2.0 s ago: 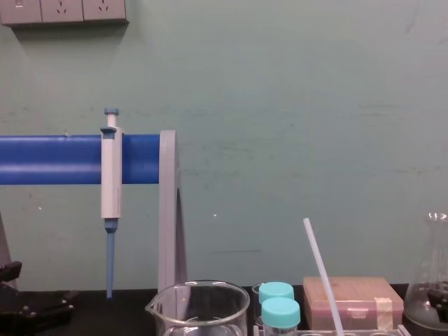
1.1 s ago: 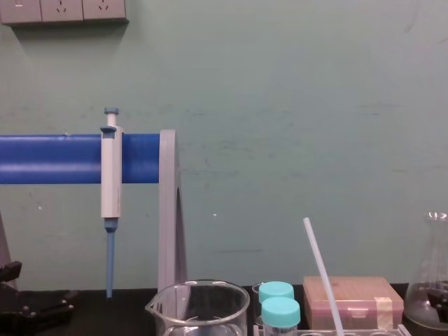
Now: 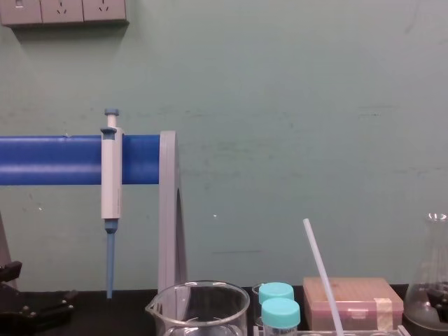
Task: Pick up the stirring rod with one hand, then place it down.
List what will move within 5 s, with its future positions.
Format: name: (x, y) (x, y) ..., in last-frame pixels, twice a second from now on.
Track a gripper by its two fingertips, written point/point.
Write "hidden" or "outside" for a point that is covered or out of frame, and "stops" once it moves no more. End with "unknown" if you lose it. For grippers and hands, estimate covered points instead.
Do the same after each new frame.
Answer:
white plastic stirring rod: (333, 309) (333, 309) (333, 309) (333, 309) (333, 309) (333, 309) (333, 309) (332, 309) (330, 295) (338, 264) (361, 207)
right black gripper: (429, 296)/(447, 280) (403, 255)/(447, 240) (331, 237)/(380, 224) (292, 249)/(340, 242) (281, 262)/(327, 255) (285, 262)/(324, 256) (292, 262)/(321, 258) (301, 261)/(316, 259) (303, 245)/(315, 243) (313, 215)/(326, 212) (343, 155)/(356, 153)

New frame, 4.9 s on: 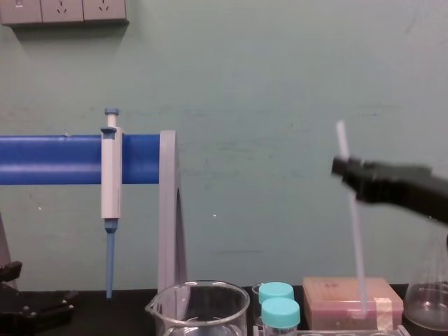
white plastic stirring rod: (354, 218) (392, 164) (398, 163) (396, 171) (395, 172) (395, 175) (393, 177) (390, 179) (382, 187) (373, 198) (359, 216)
right black gripper: (335, 166)/(348, 164) (375, 112)/(390, 112) (381, 112)/(395, 111) (378, 119)/(393, 119) (376, 121)/(392, 121) (376, 123)/(391, 123) (373, 126)/(388, 125) (371, 128)/(386, 126) (363, 135)/(379, 134) (354, 143)/(370, 143) (340, 160)/(356, 160)

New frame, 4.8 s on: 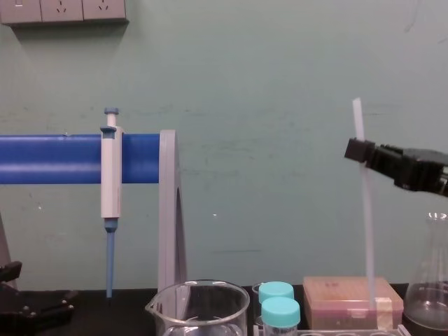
white plastic stirring rod: (367, 204) (348, 234) (335, 262) (333, 280) (334, 293) (337, 304) (337, 305) (333, 308) (328, 312) stops
right black gripper: (349, 148)/(365, 149) (328, 177)/(343, 177) (314, 205)/(328, 204) (311, 224)/(325, 223) (312, 238)/(326, 236) (314, 249)/(328, 247) (314, 248)/(329, 246) (306, 248)/(333, 238) (299, 247)/(337, 231) (345, 249)/(383, 234) (392, 250)/(430, 237)

